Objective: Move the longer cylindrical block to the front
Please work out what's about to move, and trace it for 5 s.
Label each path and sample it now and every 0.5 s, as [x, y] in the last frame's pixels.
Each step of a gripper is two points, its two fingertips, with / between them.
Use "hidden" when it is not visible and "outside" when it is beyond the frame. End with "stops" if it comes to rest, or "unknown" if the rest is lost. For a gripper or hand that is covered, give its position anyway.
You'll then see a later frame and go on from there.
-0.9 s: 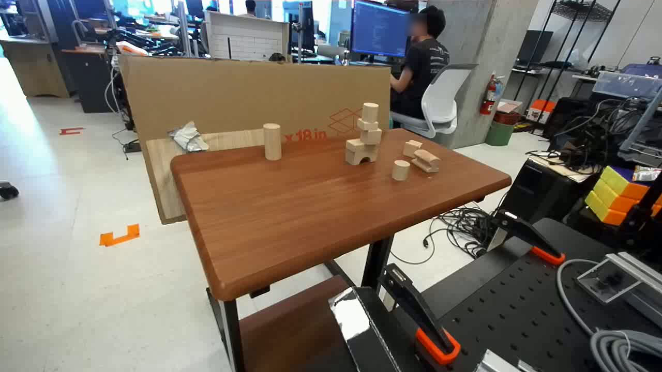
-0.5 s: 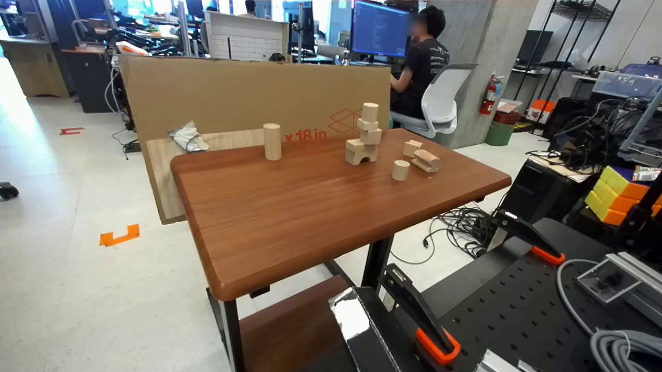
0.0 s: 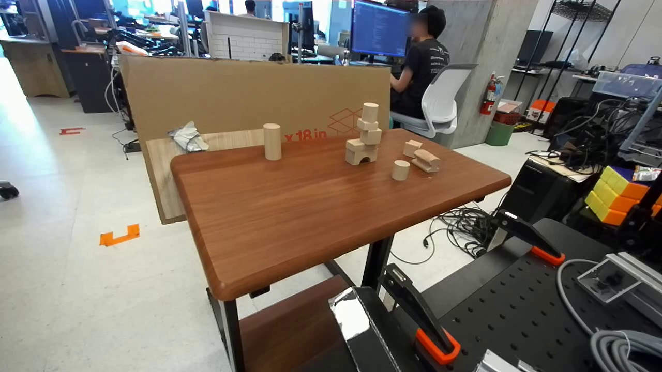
long wooden cylinder block: [272, 142] [272, 142] [272, 142] [272, 142] [272, 142] [272, 142] [272, 142] [273, 142] [276, 139] [279, 122] [292, 112]
gripper: outside [390, 25]/[327, 16] [349, 60]/[296, 54] [336, 86]/[289, 84] [308, 97]/[261, 97] [305, 105]/[261, 106] [305, 129]/[262, 133] [299, 131]/[261, 137] [289, 131]/[273, 133] [284, 109]/[268, 111] [304, 96]/[286, 97]

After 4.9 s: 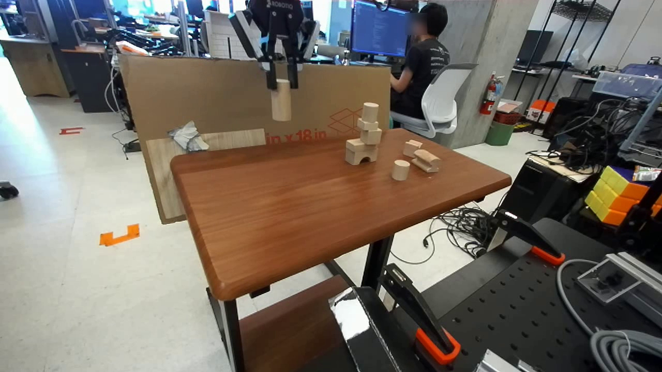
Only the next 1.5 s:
long wooden cylinder block: [281, 100] [319, 143] [327, 167] [329, 172]
gripper: [293, 89]/[275, 90] [332, 132]/[314, 135] [341, 156]/[323, 160] [347, 160]/[321, 165]

